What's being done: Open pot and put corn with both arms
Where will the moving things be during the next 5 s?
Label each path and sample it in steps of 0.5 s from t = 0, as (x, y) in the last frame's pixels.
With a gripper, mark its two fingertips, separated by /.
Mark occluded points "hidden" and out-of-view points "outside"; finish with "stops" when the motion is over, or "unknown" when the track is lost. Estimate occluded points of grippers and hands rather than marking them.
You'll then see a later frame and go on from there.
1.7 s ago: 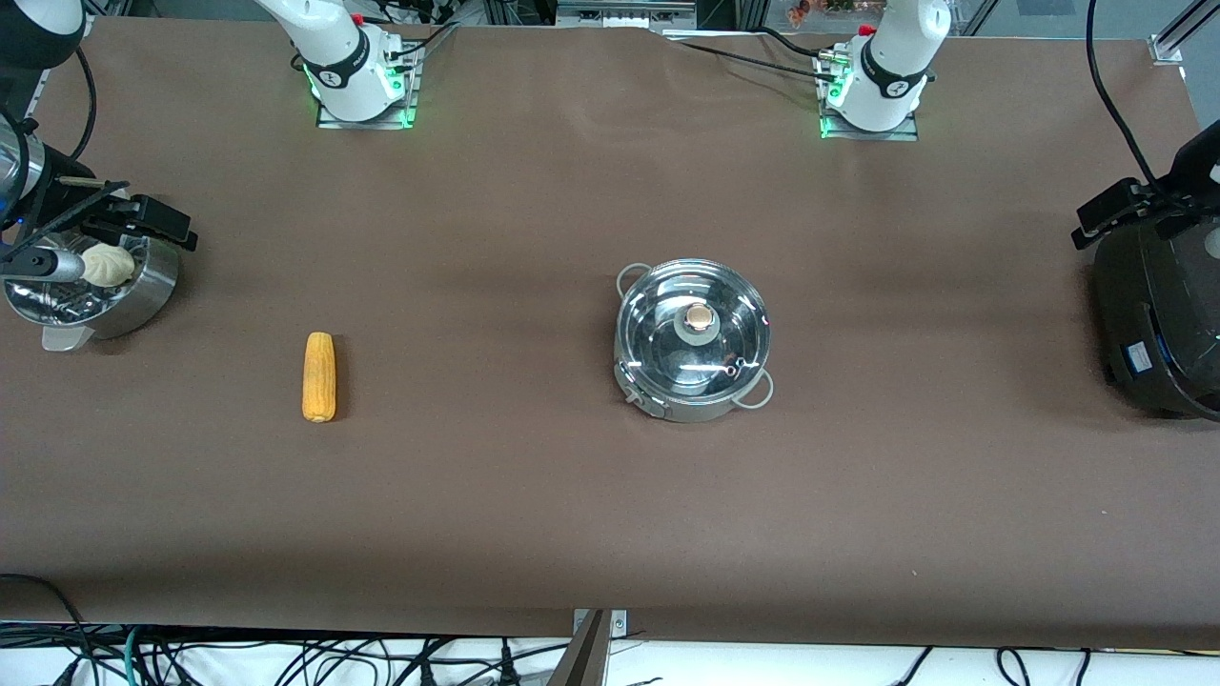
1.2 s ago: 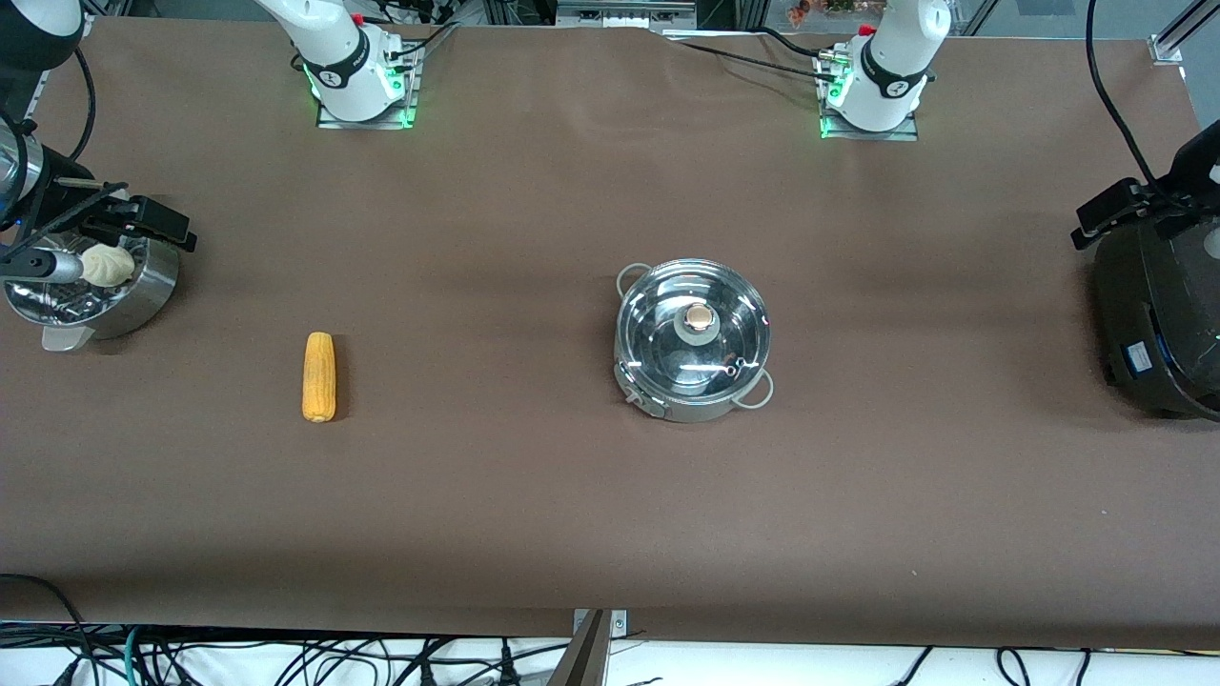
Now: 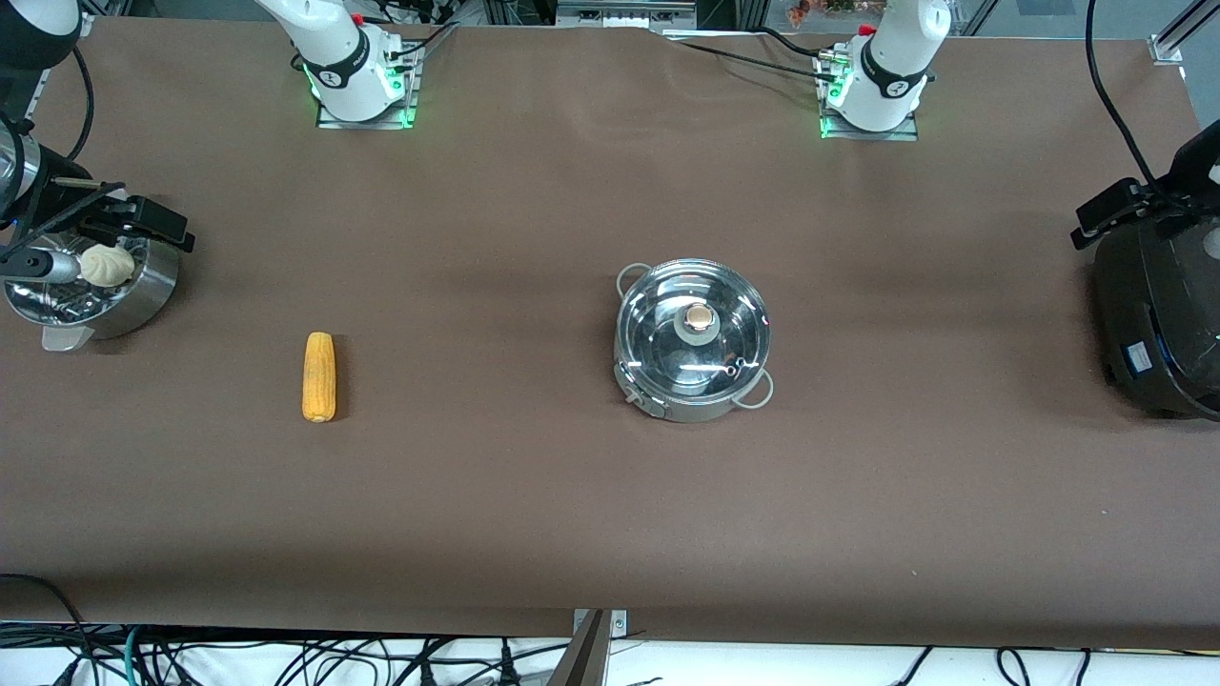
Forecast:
robot's left gripper: (1078, 240)/(1157, 233) (1077, 240)/(1155, 233) (1074, 240)/(1153, 233) (1064, 238)/(1143, 232) (1049, 236)/(1129, 232) (1033, 232)/(1109, 228) (969, 229)/(1043, 224) (868, 247)/(938, 237) (775, 257)/(842, 247) (716, 296)/(779, 287) (676, 310)/(736, 304)
robot's right gripper: (118, 240)/(187, 245) (117, 240)/(186, 245) (117, 240)/(186, 245) (110, 240)/(181, 246) (117, 257)/(187, 263) (141, 279)/(208, 284) (169, 330)/(233, 332) (240, 388)/(297, 384) (275, 407)/(329, 400) (286, 403)/(338, 394) (276, 394)/(326, 387)

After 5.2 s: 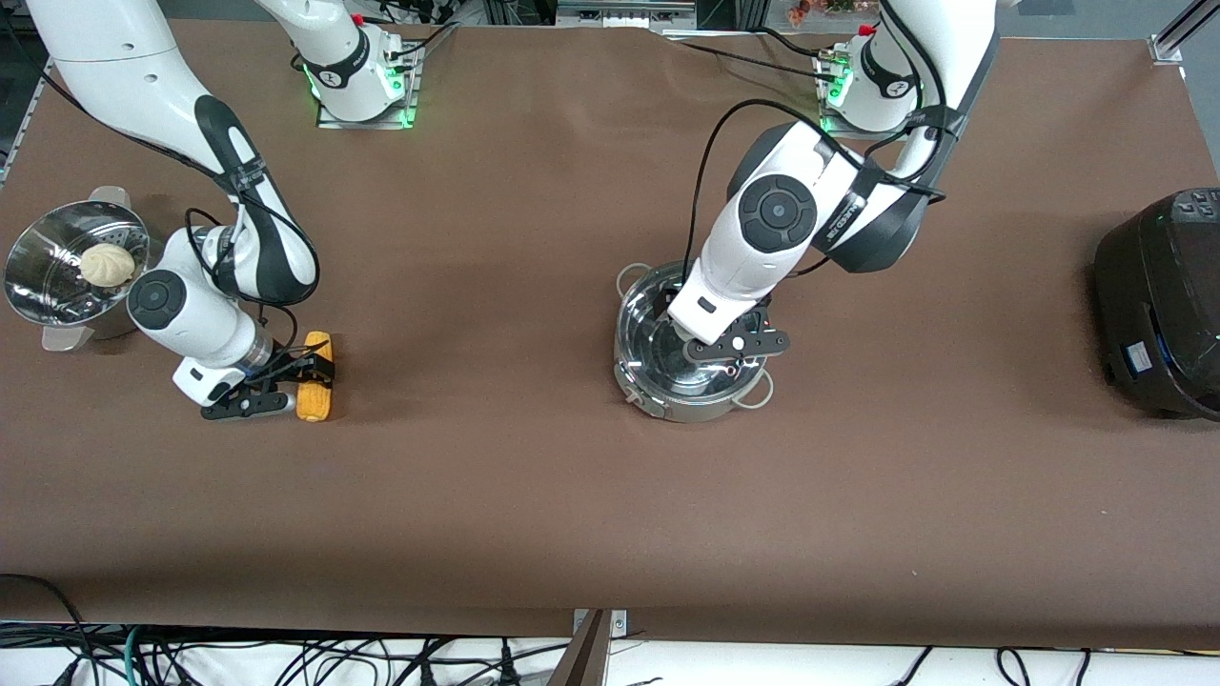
yellow corn cob: (315, 375) (310, 377) (304, 379) (298, 382) (318, 374) (353, 360) (441, 335) (563, 309) (637, 307) (672, 316) (684, 326)
glass pot lid with knob: (696, 328) (696, 328) (696, 328) (696, 328) (720, 323) (756, 316) (824, 322) (905, 341) (939, 364) (925, 380) (923, 382)
robot's left gripper: (672, 318)/(730, 313) (669, 321)/(724, 316) (671, 321)/(718, 317) (679, 321)/(710, 318) (681, 318)/(711, 316) (724, 295)/(756, 293) (815, 311)/(848, 313) (909, 323)/(940, 330) (940, 352)/(968, 362) (924, 369)/(951, 378) (919, 368)/(952, 379)
robot's right gripper: (275, 390)/(325, 383) (280, 387)/(327, 380) (295, 387)/(319, 383) (293, 391)/(311, 388) (281, 397)/(301, 393) (307, 383)/(327, 380) (440, 339)/(462, 336) (558, 321)/(580, 321) (627, 319)/(648, 320) (667, 328)/(687, 329) (675, 330)/(697, 331)

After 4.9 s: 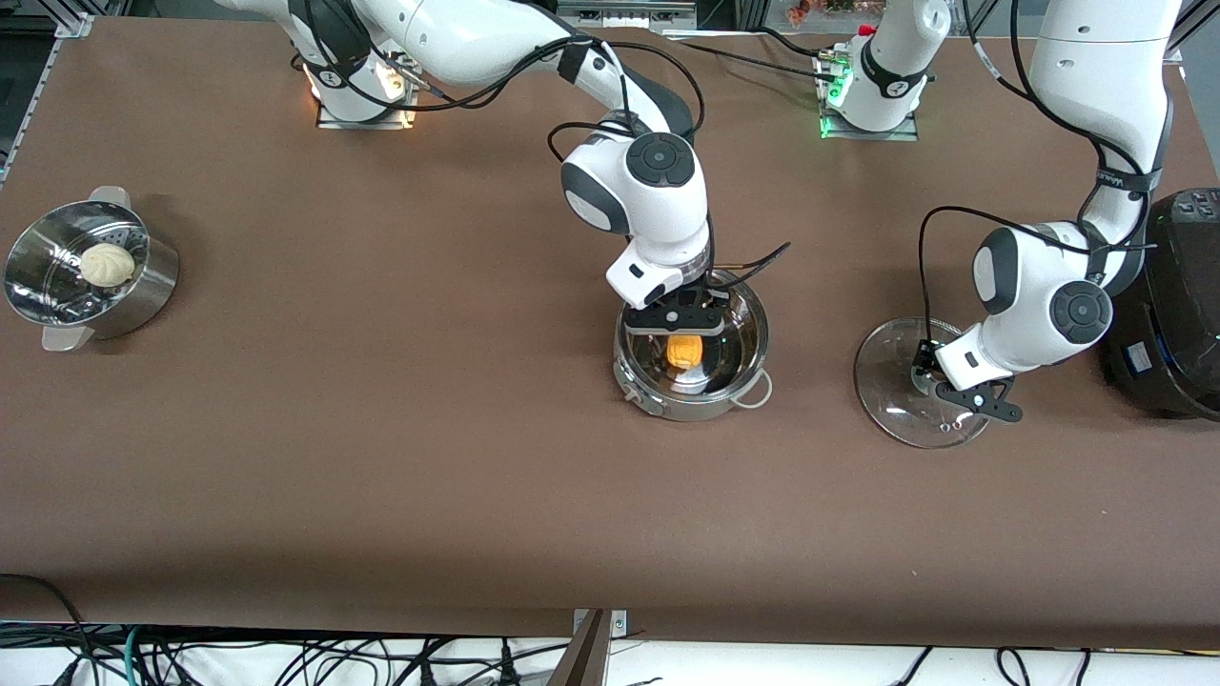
yellow corn cob: (684, 320) (684, 339) (683, 343) stops
robot's left gripper: (922, 370)/(949, 379) (913, 364)/(963, 381) (937, 352)/(990, 367) (971, 343)/(1029, 358) (1052, 274)/(1126, 295) (1067, 218)/(1152, 231) (1054, 221)/(1137, 217) stops
robot's right gripper: (676, 330)/(696, 331) (666, 323)/(715, 324) (638, 329)/(696, 330) (527, 340)/(593, 343) (368, 381)/(438, 382) (228, 395)/(295, 409) (126, 346)/(189, 368) (61, 257)/(129, 272) (85, 216)/(157, 224) stops

